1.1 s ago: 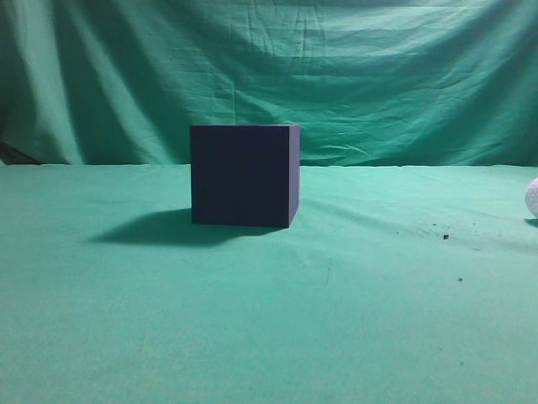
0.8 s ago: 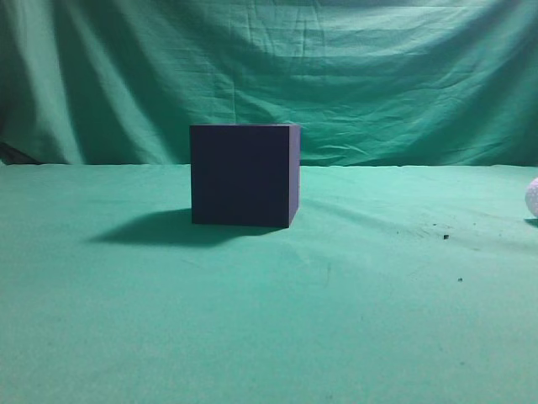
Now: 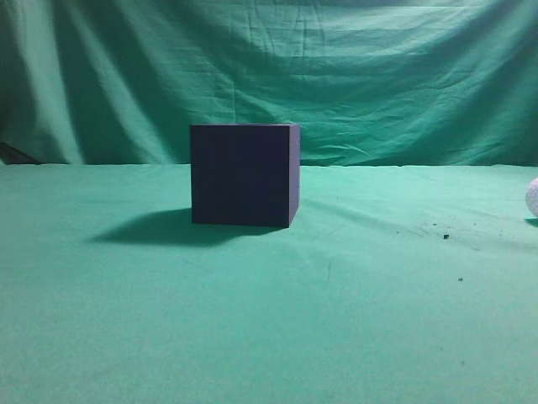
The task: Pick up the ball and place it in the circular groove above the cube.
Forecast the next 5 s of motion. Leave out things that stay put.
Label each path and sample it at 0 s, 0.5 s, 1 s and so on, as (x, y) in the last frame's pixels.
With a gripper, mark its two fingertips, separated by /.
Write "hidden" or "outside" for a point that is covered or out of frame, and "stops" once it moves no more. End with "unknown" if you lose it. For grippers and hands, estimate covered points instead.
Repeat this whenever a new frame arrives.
white dimpled ball: (536, 198) (536, 198) (536, 198) (536, 198) (536, 198) (536, 194) (523, 156) (348, 22) (259, 81) (251, 111) (249, 125)
robot's right gripper: outside outside outside outside (520, 166)/outside (509, 216)/outside (509, 163)/outside (303, 26)/(333, 31) (237, 104)/(266, 104) (220, 104)/(275, 103) outside

